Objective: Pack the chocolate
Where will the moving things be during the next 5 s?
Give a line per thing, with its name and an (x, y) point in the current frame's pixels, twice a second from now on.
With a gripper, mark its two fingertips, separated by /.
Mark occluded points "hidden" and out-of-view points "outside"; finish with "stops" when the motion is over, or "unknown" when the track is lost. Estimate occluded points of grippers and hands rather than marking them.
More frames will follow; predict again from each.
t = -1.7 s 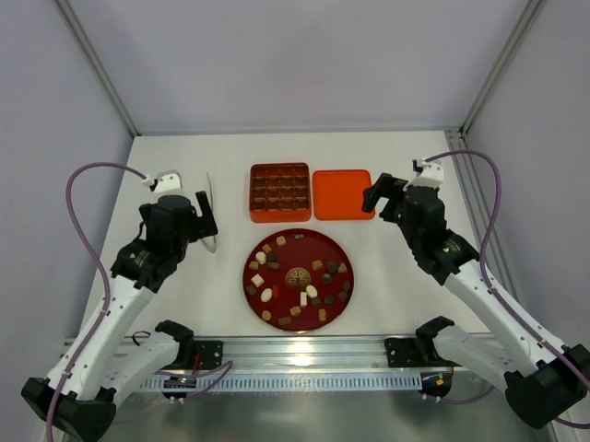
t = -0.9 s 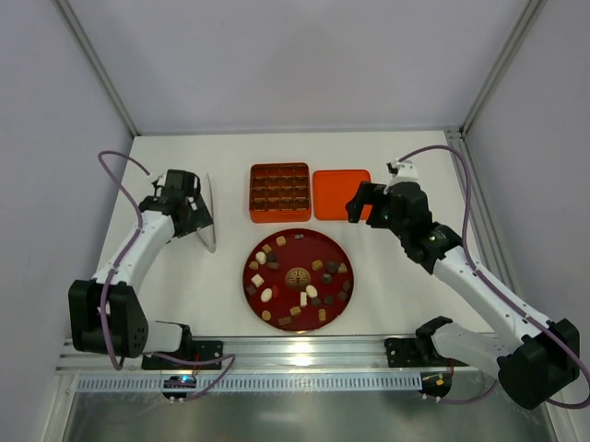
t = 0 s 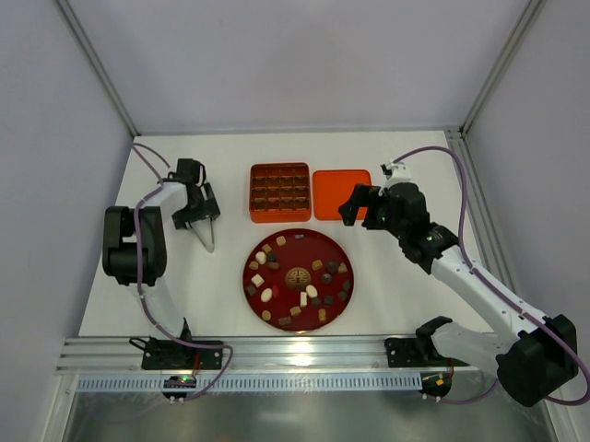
metal tongs: (203, 214) (199, 203) (196, 193) (211, 205) (234, 232) (257, 258) (276, 268) (289, 273) (293, 273) (294, 270) (296, 257)
caramel square chocolate: (317, 264) (317, 264) (317, 264) (317, 264) (317, 264) (317, 264) (317, 264) (317, 264) (317, 264) (318, 262) (321, 247)
robot's left gripper: (189, 227)/(214, 219) (192, 226)/(210, 219) (194, 215)/(207, 210) (192, 211)/(207, 207) (210, 224)/(226, 222) (247, 258)/(262, 262) (276, 268)/(289, 273) (287, 272)/(300, 279) (291, 274)/(301, 279) (292, 275)/(299, 279) (295, 261)/(301, 264)
robot's right gripper: (340, 208)/(369, 209) (340, 212)/(368, 214) (339, 213)/(367, 215) (339, 215)/(367, 217) (339, 213)/(367, 215) (340, 214)/(369, 215) (343, 214)/(372, 216) (345, 215)/(374, 217) (347, 217)/(376, 219) stops

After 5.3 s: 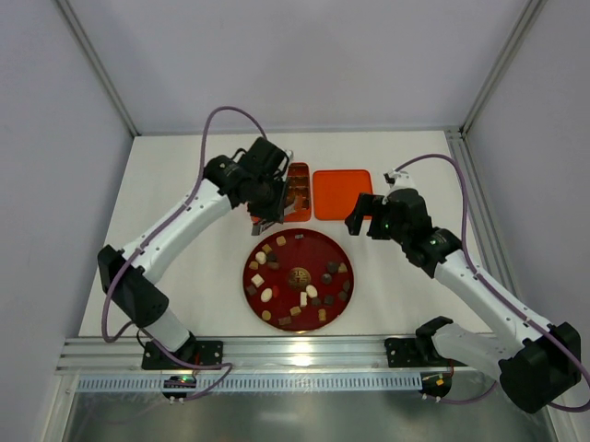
metal tongs: (276, 215) (253, 178) (252, 178) (252, 178) (252, 178) (259, 193) (278, 237) (289, 268) (297, 282) (303, 286) (303, 286)
caramel square chocolate: (299, 200) (259, 159) hidden hidden hidden hidden (261, 175) stops
robot's left gripper: (276, 220)/(283, 222) (254, 187)/(261, 187) (251, 182)/(258, 183) (251, 184)/(258, 185) (249, 184)/(258, 185) (255, 187)/(265, 188) (274, 238)/(285, 243) (283, 274)/(296, 283) (292, 281)/(305, 292) (299, 285)/(310, 294) (301, 286)/(308, 292)
robot's right gripper: (347, 220)/(376, 222) (346, 221)/(375, 223) (346, 221)/(375, 223) (345, 221)/(375, 223) (345, 222)/(375, 223) (345, 222)/(374, 224) (356, 214)/(386, 218) (364, 212)/(395, 218) stops

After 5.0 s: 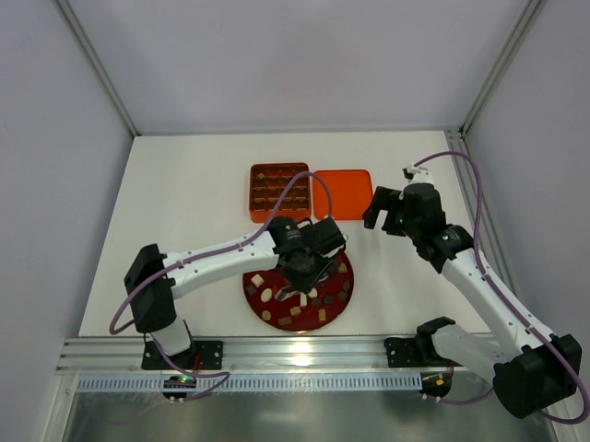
metal tongs: (303, 287) (299, 275) (274, 208) (262, 180) (263, 178) (264, 176) (264, 177) (264, 183) (286, 226) (303, 261) (310, 268)
dark round chocolate: (326, 278) (323, 266) (294, 192) hidden hidden hidden hidden hidden (274, 174) stops
robot's left gripper: (301, 286)/(308, 292) (298, 275)/(305, 280) (273, 209)/(281, 212) (261, 189)/(269, 190) (262, 181)/(269, 182) (262, 179)/(269, 180) (259, 179)/(271, 181) (259, 182)/(271, 184) (280, 227)/(292, 232) (295, 262)/(309, 271) (302, 270)/(316, 280)

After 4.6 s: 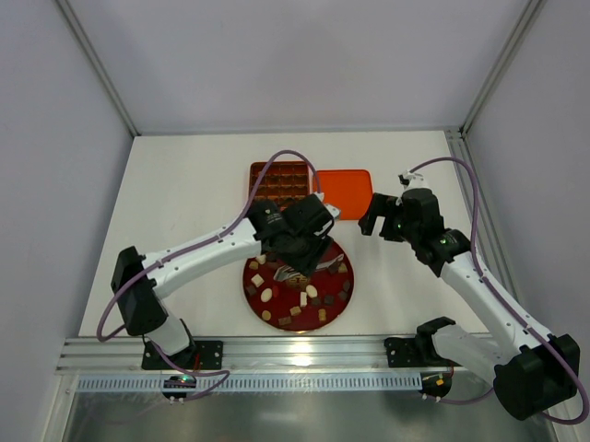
metal tongs: (308, 265) (310, 269) (312, 273) (313, 275) (312, 275) (309, 275) (308, 276) (307, 276) (295, 244) (275, 193) (271, 174)
dark square chocolate: (332, 267) (332, 267) (332, 267) (332, 267) (332, 267) (332, 267) (332, 267) (331, 266) (319, 233) (301, 183) hidden
robot's left gripper: (299, 265)/(312, 274) (303, 271)/(316, 281) (307, 273)/(319, 282) (307, 274)/(318, 282) (305, 274)/(317, 283) (302, 274)/(314, 283) (303, 275)/(313, 282) (305, 276)/(313, 282) (294, 254)/(302, 259) (268, 184)/(277, 185) (272, 181)/(280, 183)

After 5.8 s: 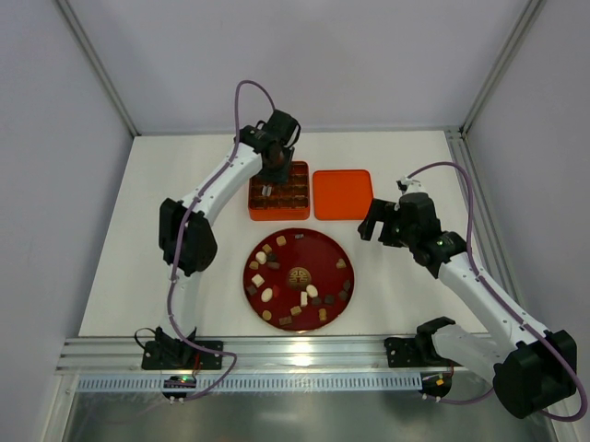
metal tongs: (275, 177) (275, 174) (273, 175) (259, 224) (248, 268) (251, 275) (253, 276) (254, 275) (254, 274) (258, 259) (282, 195)
brown oblong chocolate: (273, 265) (273, 265) (273, 265) (273, 265) (273, 265) (273, 265) (273, 265) (273, 264) (272, 262) (280, 241) (300, 179)
robot's left gripper: (273, 182)/(282, 183) (271, 181)/(283, 183) (268, 180)/(280, 181) (247, 228)/(260, 231) (242, 270)/(255, 274) (245, 276)/(259, 281) (251, 276)/(264, 280) (251, 276)/(263, 280) (251, 276)/(261, 280) (255, 259)/(264, 262) (281, 195)/(290, 197)

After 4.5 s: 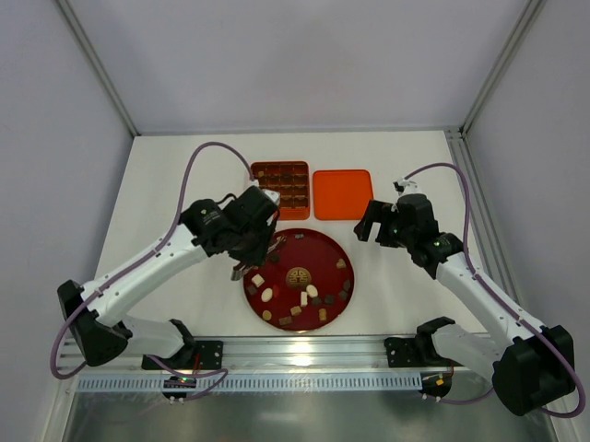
metal tongs: (258, 259) (283, 195) (287, 184) (289, 178) (288, 180) (278, 196) (256, 241) (251, 263) (252, 268) stops
brown oblong chocolate: (280, 240) (300, 179) hidden hidden hidden (299, 173) stops
robot's left gripper: (255, 258)/(264, 262) (281, 194)/(290, 197) (286, 181)/(294, 183) (287, 179)/(297, 182) (285, 179)/(297, 182) (273, 194)/(286, 196) (247, 247)/(260, 250) (244, 269)/(257, 273) (249, 269)/(261, 273) stops

